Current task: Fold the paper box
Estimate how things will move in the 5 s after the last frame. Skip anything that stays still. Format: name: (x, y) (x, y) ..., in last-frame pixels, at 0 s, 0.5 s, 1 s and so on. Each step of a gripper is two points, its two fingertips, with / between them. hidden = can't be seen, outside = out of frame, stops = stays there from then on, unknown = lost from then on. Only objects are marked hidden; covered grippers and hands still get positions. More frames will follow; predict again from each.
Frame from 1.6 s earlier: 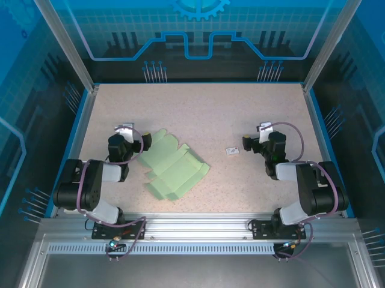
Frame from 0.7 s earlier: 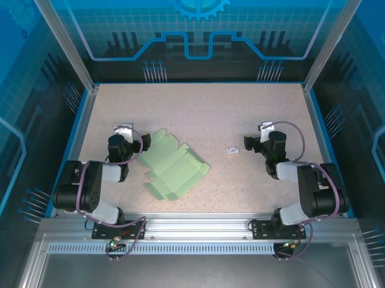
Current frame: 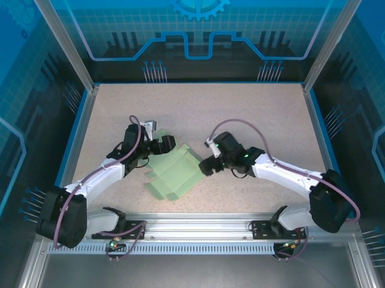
green paper box: (172, 166) (172, 165) (178, 153) (186, 136) (186, 143) (188, 150) (187, 152) (187, 154) (191, 144) (192, 143) (195, 141)
robot's left gripper: (157, 142)/(173, 140) (157, 144)/(173, 142) (160, 136)/(175, 136) (180, 106)/(189, 125) (190, 120)/(192, 146) (193, 119)/(193, 134) (193, 126)/(193, 131) (184, 122)/(184, 123) (179, 118)/(179, 119) (179, 117)/(179, 118) (175, 112)/(182, 123)
robot's right gripper: (204, 164)/(220, 154) (203, 173)/(213, 170) (205, 159)/(205, 159) (211, 134)/(211, 134) (210, 132)/(210, 132) (210, 137)/(210, 137) (212, 136)/(212, 135) (211, 138)/(221, 122) (216, 131)/(222, 120) (216, 130)/(218, 126) (216, 128)/(216, 128)

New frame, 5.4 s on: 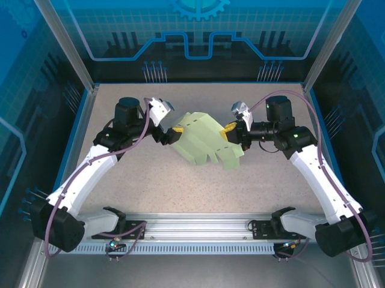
green paper box: (205, 139) (200, 139) (195, 140) (193, 141) (194, 167) (196, 163) (197, 162) (197, 162) (195, 162) (196, 161) (201, 158)
robot's left gripper: (170, 112)/(182, 129) (180, 119)/(185, 130) (182, 123)/(182, 123) (182, 121)/(182, 121) (177, 133)/(183, 133) (179, 152)/(188, 154) (199, 162)/(202, 164) (200, 163)/(202, 164) (199, 161)/(201, 162) (196, 158)/(201, 160) (175, 140)/(183, 140)
robot's right gripper: (221, 133)/(222, 133) (220, 131)/(220, 131) (219, 122)/(219, 122) (216, 118)/(216, 118) (213, 145)/(213, 145) (214, 143)/(214, 143) (216, 142)/(217, 142) (217, 141)/(217, 141) (204, 147)/(204, 147) (210, 141)/(210, 141) (213, 140)/(213, 140)

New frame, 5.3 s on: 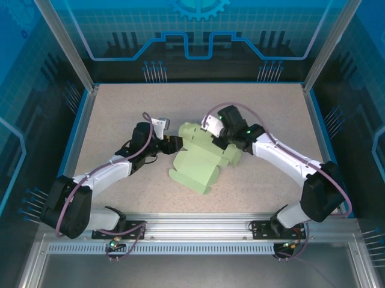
green paper box: (203, 156) (203, 161) (202, 162) (202, 163) (202, 165) (202, 163) stops
robot's left gripper: (173, 138)/(182, 140) (186, 147)/(195, 152) (180, 148)/(191, 153) (187, 151)/(194, 154) (196, 157)/(202, 162) (182, 140)/(191, 144) (187, 131)/(194, 134) (201, 138)/(206, 141) (185, 134)/(193, 137) (151, 139)/(164, 138) (166, 149)/(175, 148)
robot's right gripper: (214, 134)/(215, 134) (214, 139)/(214, 139) (212, 141)/(213, 141) (213, 140)/(213, 140) (214, 142)/(214, 142) (215, 140)/(215, 140) (215, 140)/(215, 140) (214, 139)/(214, 139) (212, 139)/(212, 138) (208, 139)/(208, 139) (208, 137)/(208, 137)

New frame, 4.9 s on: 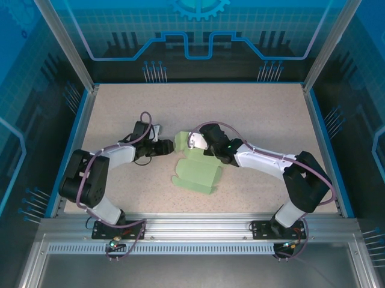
robot's left gripper: (162, 149)/(172, 148) (173, 146)/(179, 146) (180, 144)/(185, 145) (184, 144)/(189, 145) (187, 144)/(191, 146) (188, 143)/(192, 146) (189, 142)/(193, 145) (190, 144)/(194, 148) (192, 144)/(195, 148) (193, 143)/(198, 147) (191, 141)/(196, 145)

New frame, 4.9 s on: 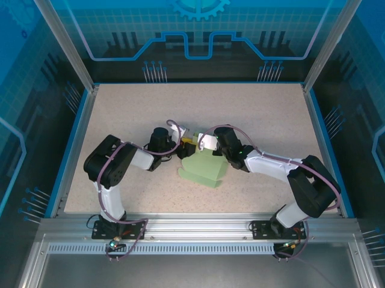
green paper box: (207, 160) (205, 160) (205, 164) (203, 164) (202, 164) (201, 164) stops
robot's left gripper: (191, 141)/(197, 145) (189, 140)/(196, 145) (189, 139)/(197, 145) (189, 140)/(195, 144) (189, 139)/(195, 142) (186, 138)/(194, 142) (186, 137)/(194, 141) (187, 137)/(192, 139) (186, 136)/(191, 138) (184, 135)/(194, 140) (182, 146)/(191, 150)

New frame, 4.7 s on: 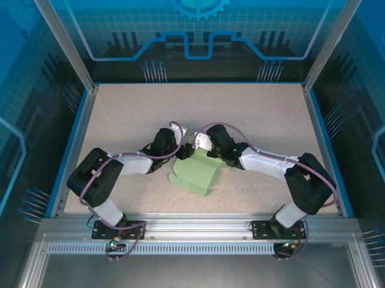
green paper box: (199, 163) (197, 163) (196, 162) (198, 163) (199, 163) (199, 163) (197, 163) (197, 163) (203, 169) stops
robot's left gripper: (182, 140)/(193, 145) (183, 147)/(191, 151) (183, 144)/(187, 146) (183, 142)/(191, 144) (186, 139)/(191, 141) (184, 142)/(190, 145) (187, 145)/(190, 146) (190, 142)/(191, 143) (194, 149)/(196, 150) stops
robot's right gripper: (211, 140)/(211, 139) (210, 139)/(211, 139) (210, 139)/(210, 138) (210, 139)/(210, 139) (210, 140)/(210, 139) (210, 139)/(211, 139) (211, 139)/(211, 139) (206, 144)/(210, 134) (212, 126)/(221, 119) (204, 135)/(212, 132) (201, 140)/(208, 137)

